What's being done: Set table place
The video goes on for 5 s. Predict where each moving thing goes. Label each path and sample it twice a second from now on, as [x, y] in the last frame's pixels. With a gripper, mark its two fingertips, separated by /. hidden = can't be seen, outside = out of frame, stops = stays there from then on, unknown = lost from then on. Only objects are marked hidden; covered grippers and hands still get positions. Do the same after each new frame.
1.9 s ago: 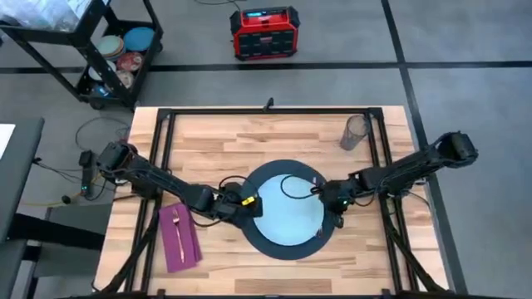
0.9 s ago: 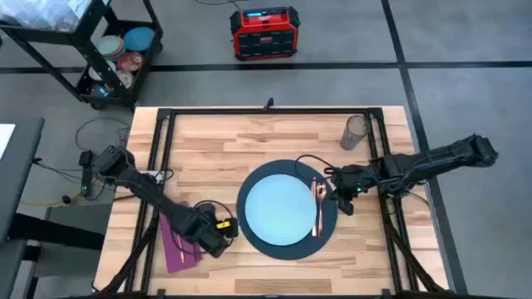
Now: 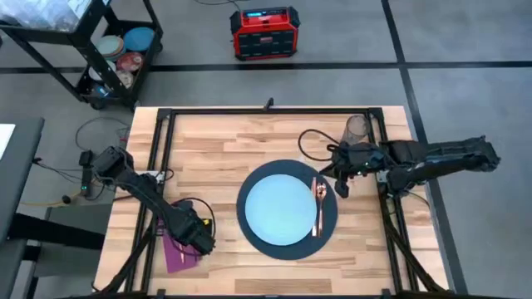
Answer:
purple napkin: [180, 237] [180, 237] [182, 237] [185, 233] [188, 228] [192, 225] [195, 223] [208, 217] [219, 216] stops
copper fork: [179, 235] [179, 235] [181, 235] [184, 231] [187, 227] [190, 224] [194, 223] [207, 216] [219, 215] stops
left gripper: [199, 233]/[188, 243] [198, 233]/[192, 239] [197, 233]/[194, 235] [200, 228]/[197, 231] [203, 224]/[200, 226] [206, 219]/[203, 222] [209, 214]/[206, 217] [221, 207]/[218, 210] [231, 204]/[228, 207] [236, 203]/[232, 208] [241, 197]/[235, 206]
right gripper: [319, 172]/[326, 175] [319, 163]/[325, 166] [319, 158]/[325, 161] [319, 157]/[325, 160] [319, 157]/[324, 160] [319, 155]/[324, 159] [319, 154]/[325, 157] [320, 152]/[326, 155] [320, 152]/[326, 155] [319, 154]/[325, 157] [316, 159]/[323, 162]

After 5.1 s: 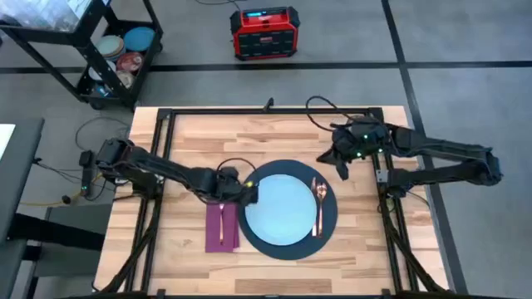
gray translucent cup: [354, 133] [354, 133] [354, 133] [354, 133] [354, 133] [348, 141] [334, 155] [326, 156] [327, 152] stops
left gripper: [242, 196]/[236, 205] [253, 180]/[248, 191] [255, 172]/[250, 182] [260, 152]/[255, 162] [260, 150]/[254, 160] [259, 151]/[253, 161] [258, 152]/[252, 162] [257, 152]/[252, 162] [255, 149]/[249, 159] [245, 160]/[239, 167] [233, 177]/[227, 182]
right gripper: [316, 159]/[322, 163] [322, 163]/[329, 165] [320, 150]/[327, 153] [335, 133]/[347, 141] [342, 133]/[353, 138] [340, 145]/[350, 150] [326, 159]/[336, 164] [318, 159]/[329, 164] [318, 148]/[330, 154] [320, 162]/[327, 172] [318, 184]/[324, 193]

